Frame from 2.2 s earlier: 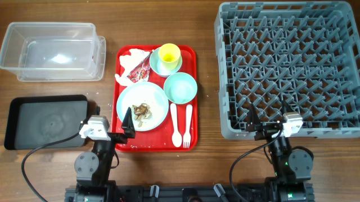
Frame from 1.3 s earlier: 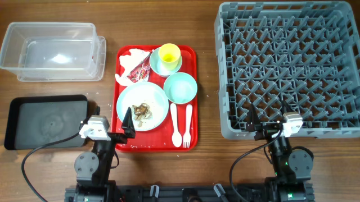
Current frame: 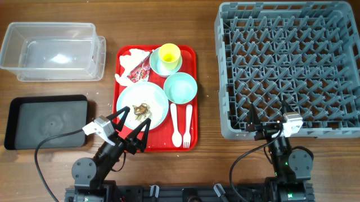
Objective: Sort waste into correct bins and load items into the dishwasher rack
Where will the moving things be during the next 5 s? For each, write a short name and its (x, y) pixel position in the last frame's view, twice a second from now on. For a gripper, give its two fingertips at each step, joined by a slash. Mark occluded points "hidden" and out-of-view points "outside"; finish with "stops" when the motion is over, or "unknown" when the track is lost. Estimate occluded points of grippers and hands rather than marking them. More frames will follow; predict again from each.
red candy wrapper: (140, 69) (140, 69) (140, 69) (140, 69) (140, 69) (141, 69) (143, 58) (90, 37) (42, 28) (52, 51) (55, 57)
robot's left gripper: (128, 107)/(148, 118) (109, 103)/(136, 96) (115, 71)/(141, 65) (121, 65)/(140, 61) (127, 74)/(143, 70) (132, 76)/(140, 74) (136, 71)/(136, 71) (101, 47)/(101, 47) (44, 40)/(44, 40) (52, 52)/(49, 44) (65, 49)/(65, 27)

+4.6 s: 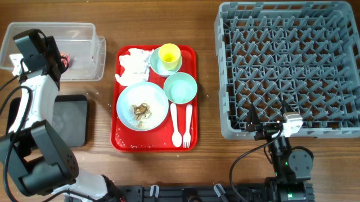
crumpled white napkin: (136, 58) (136, 58) (137, 58) (138, 58) (139, 58) (139, 58) (140, 58) (142, 57) (136, 47) (89, 46) (61, 54)
robot's left gripper: (54, 57)/(47, 40) (73, 42)/(79, 23) (134, 60)/(150, 55) (132, 81)/(144, 77) (136, 78)/(136, 78) (128, 63)/(143, 58) (127, 66)/(141, 61) (138, 66)/(144, 65) (135, 59)/(135, 59) (93, 47)/(93, 47) (53, 50)/(54, 45)

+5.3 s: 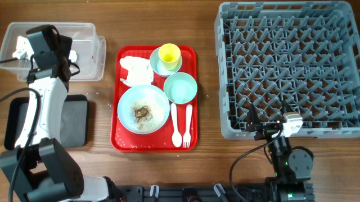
crumpled white napkin: (137, 71) (137, 71) (137, 71) (134, 70) (104, 61) (66, 54) (63, 56) stops
robot's left gripper: (56, 58)/(61, 38) (116, 55)/(131, 51) (122, 75)/(135, 73) (128, 75)/(128, 75) (108, 44)/(108, 44) (51, 52)/(51, 52) (56, 68)/(60, 55) (70, 97)/(81, 78) (143, 104)/(162, 98) (158, 114)/(171, 114) (160, 117)/(171, 117)

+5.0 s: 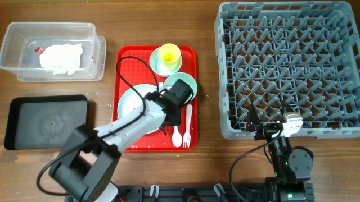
light blue plate: (143, 109) (142, 109) (140, 110) (140, 110) (138, 113) (137, 114) (136, 112) (134, 111) (124, 104) (101, 105) (78, 106)
rice and brown food scraps: (143, 113) (142, 114) (140, 114) (139, 115) (136, 119) (135, 119) (133, 118) (129, 117) (113, 112) (96, 114) (78, 116)
robot's left gripper: (160, 116)/(172, 117) (163, 117)/(167, 117) (163, 116)/(167, 116) (162, 117)/(166, 117) (163, 116)/(164, 116) (162, 113)/(162, 113) (159, 111)/(159, 111) (157, 111)/(157, 111) (150, 105)/(150, 105) (127, 96)/(127, 96) (93, 80)/(93, 80)

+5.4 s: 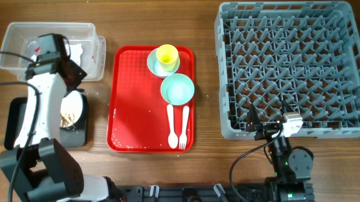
light blue plate: (58, 107) (56, 105) (52, 103) (49, 102) (46, 100) (47, 97) (66, 106) (111, 99) (132, 112) (139, 122) (139, 122)
rice and brown food scraps: (63, 118) (63, 122) (62, 126) (62, 130) stops
robot's left gripper: (72, 82)/(72, 82) (49, 83)/(49, 83) (41, 84)/(41, 84) (34, 88)/(34, 88) (32, 90)/(32, 90) (31, 88)/(31, 88) (50, 96)/(50, 96) (106, 90)/(106, 90) (147, 99)/(147, 99) (156, 110)/(162, 107) (116, 96)/(129, 84)

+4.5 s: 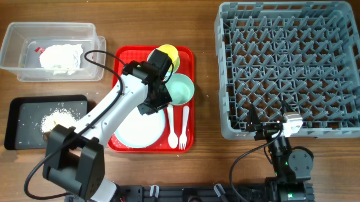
robot's left gripper: (156, 110)/(162, 107) (116, 96)/(129, 84) (47, 117)/(48, 114) (32, 139)/(34, 106) (28, 139)/(30, 106) stops
robot's right gripper: (252, 104)/(281, 101) (251, 104)/(281, 101) (252, 104)/(281, 101) (251, 104)/(281, 101) (253, 103)/(283, 99) (307, 116)/(328, 102) (236, 24)/(258, 9) (184, 45)/(195, 38) (147, 77)/(173, 59) (140, 97)/(161, 79) (129, 89)/(150, 74)

